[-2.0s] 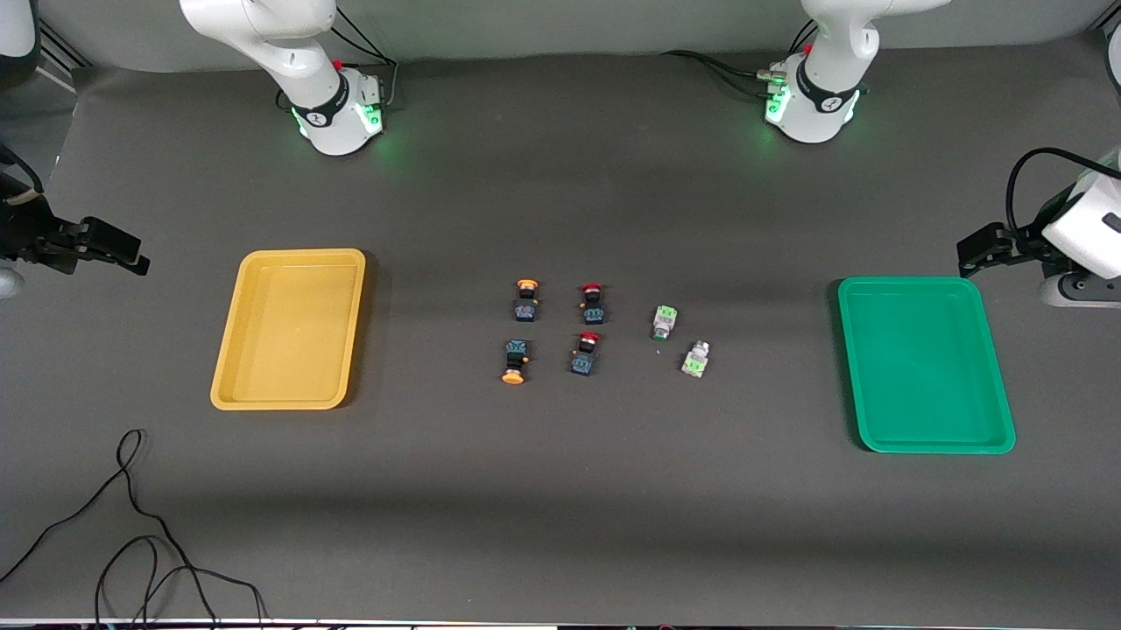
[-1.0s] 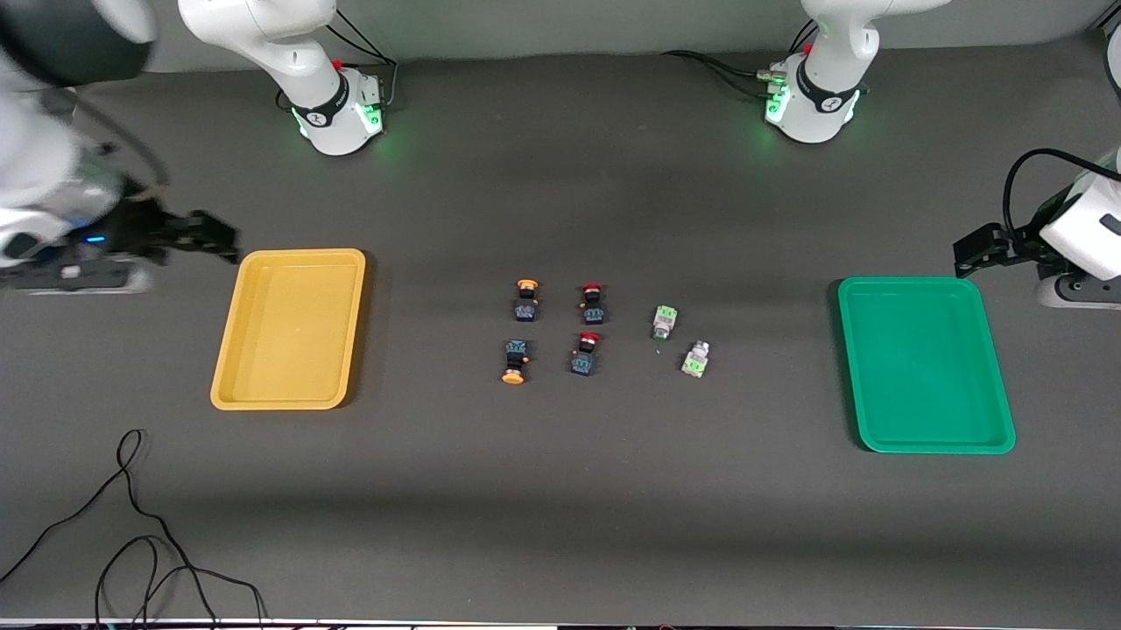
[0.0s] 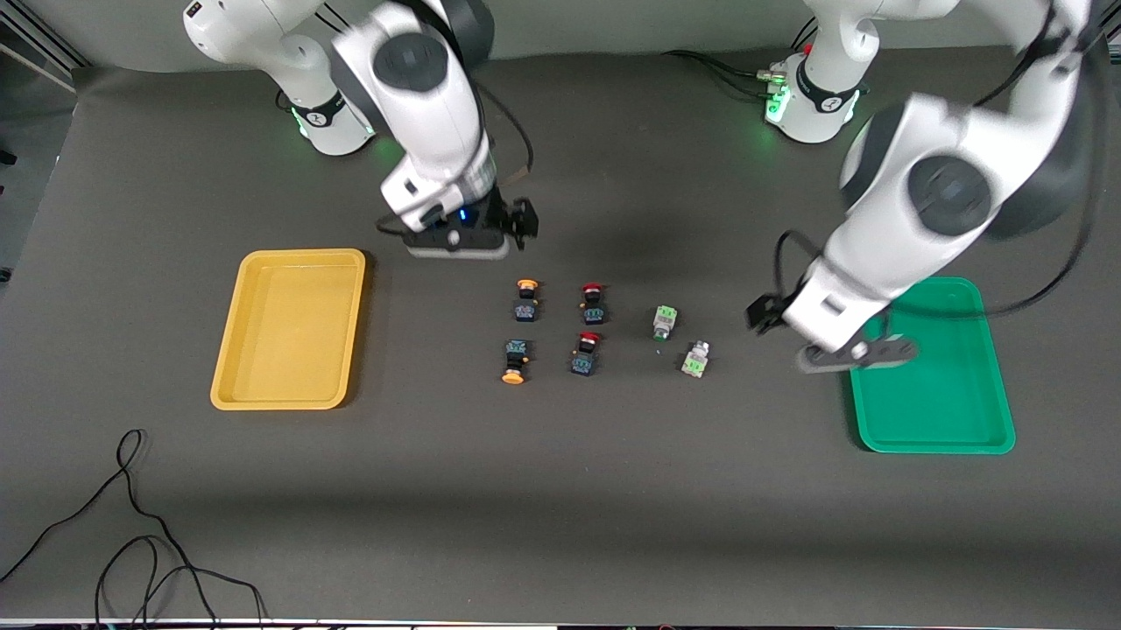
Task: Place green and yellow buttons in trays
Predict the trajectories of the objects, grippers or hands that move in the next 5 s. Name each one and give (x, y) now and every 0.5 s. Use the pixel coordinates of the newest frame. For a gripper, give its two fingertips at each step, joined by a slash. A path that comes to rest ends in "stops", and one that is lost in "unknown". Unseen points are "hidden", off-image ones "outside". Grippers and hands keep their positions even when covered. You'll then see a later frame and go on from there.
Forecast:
yellow-capped black button: (526, 299) (526, 299) hidden hidden hidden hidden (267, 305) (225, 310) (226, 320) (251, 333) (259, 338)
green and white button: (695, 359) (695, 359) hidden hidden hidden hidden hidden (911, 350) (919, 347) (931, 341) (939, 340)
robot's left gripper: (762, 329)/(824, 324) (702, 369)/(753, 367) (681, 357)/(727, 357) (685, 351)/(723, 355) (696, 354)/(713, 356) (698, 358)/(713, 359) (767, 343)/(785, 341) (886, 339)/(905, 339) (910, 331)/(927, 331) (916, 329)/(932, 329) (929, 331)/(944, 331)
robot's right gripper: (462, 244)/(518, 246) (485, 296)/(532, 299) (500, 303)/(544, 304) (511, 309)/(540, 310) (514, 310)/(533, 311) (472, 270)/(495, 272) (252, 317)/(276, 314) (179, 328)/(201, 325) (241, 332)/(260, 330) (229, 347)/(266, 341) (188, 359)/(243, 351)

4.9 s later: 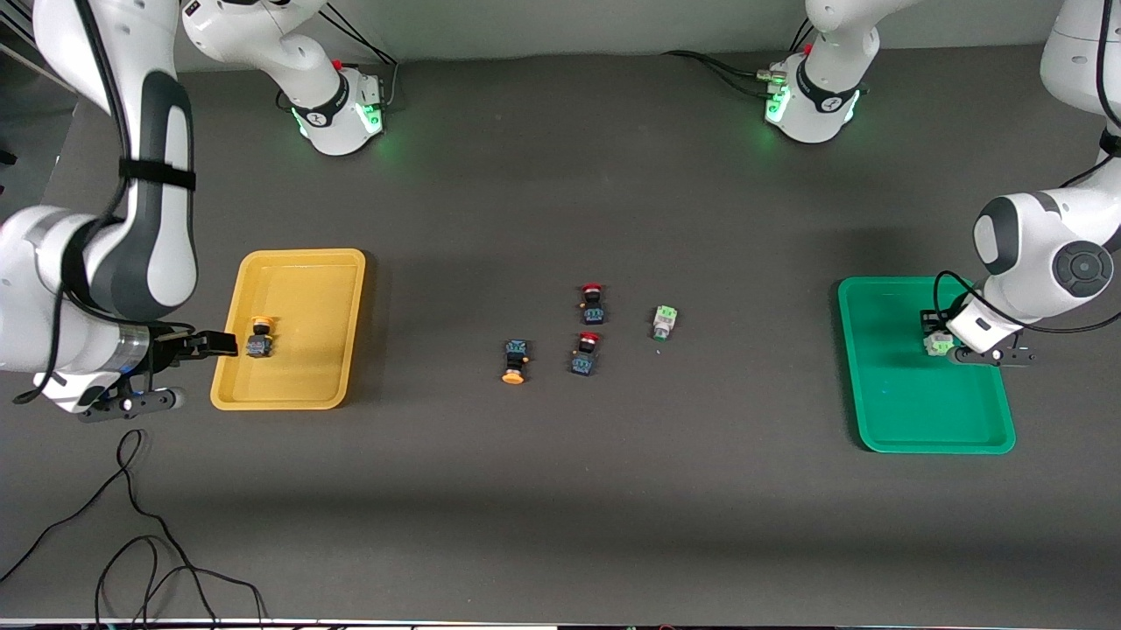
yellow-capped black button: (515, 360) (515, 360) (515, 360) (515, 360) (515, 360) (467, 350) (399, 335) (336, 322) (320, 324) (306, 327) (311, 332)
green and white button: (664, 322) (664, 322) (664, 322) (664, 322) (664, 322) hidden hidden hidden hidden (755, 328) (892, 325)
robot's left gripper: (929, 330)/(944, 331) (923, 328)/(965, 330) (925, 302)/(978, 304) (819, 314)/(872, 307) (694, 332)/(742, 320) (645, 325)/(691, 320) (646, 327)/(690, 325) (653, 328)/(673, 326) (682, 336)/(703, 331) (768, 331)/(793, 324) (892, 331)/(920, 328)
robot's right gripper: (179, 359)/(233, 350) (363, 351)/(416, 350) (500, 347)/(550, 353) (495, 379)/(538, 388) (498, 380)/(536, 388) (510, 374)/(530, 378) (474, 360)/(495, 363) (308, 344)/(332, 342) (246, 344)/(266, 341) (296, 337)/(314, 334) (277, 348)/(321, 339)

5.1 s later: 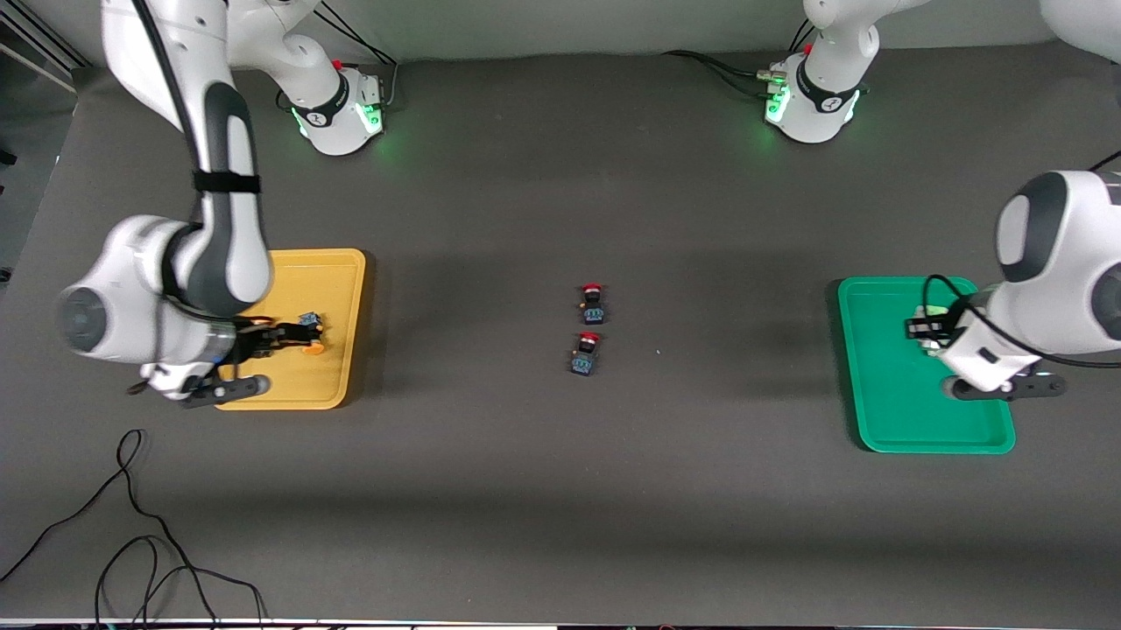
green and white button: (928, 324) (907, 342) (893, 341) stops
robot's left gripper: (914, 332)/(942, 330) (896, 347)/(919, 347) (880, 349)/(901, 348) (876, 347)/(920, 345) (948, 308)/(1009, 302) (1052, 234)/outside (1023, 244)/(1102, 236) (1007, 242)/(1087, 236) (993, 239)/(1073, 233) (978, 225)/(1053, 220) (974, 228)/(1049, 223)
robot's right gripper: (259, 351)/(305, 341) (187, 325)/(247, 312) (128, 302)/(195, 290) (96, 290)/(165, 283) (92, 274)/(158, 268) (77, 260)/(146, 254) stops

